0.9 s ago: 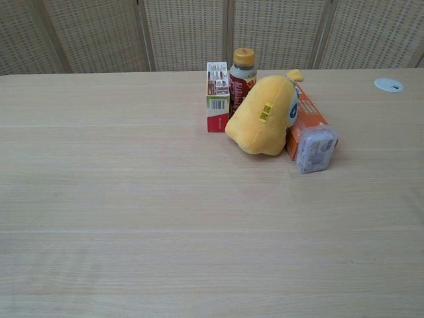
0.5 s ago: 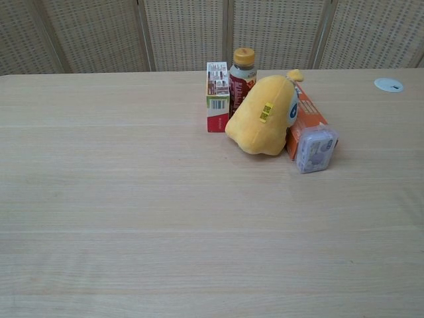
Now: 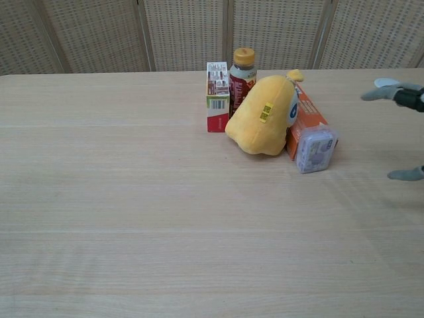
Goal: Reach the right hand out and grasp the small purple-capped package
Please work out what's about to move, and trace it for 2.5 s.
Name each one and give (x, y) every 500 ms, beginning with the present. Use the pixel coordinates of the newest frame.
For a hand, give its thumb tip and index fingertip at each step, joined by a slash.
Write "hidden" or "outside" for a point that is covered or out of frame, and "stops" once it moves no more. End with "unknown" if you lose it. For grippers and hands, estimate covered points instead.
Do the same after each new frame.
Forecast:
small purple plastic package: (317, 150) (317, 150) (317, 150) (323, 154) (329, 118) (340, 58)
five-fingered robot hand: (388, 176)/(362, 97) (341, 183)/(316, 117) (327, 178)/(306, 123) (322, 165)/(324, 137) (327, 127)/(334, 98) (335, 68)/(348, 31)

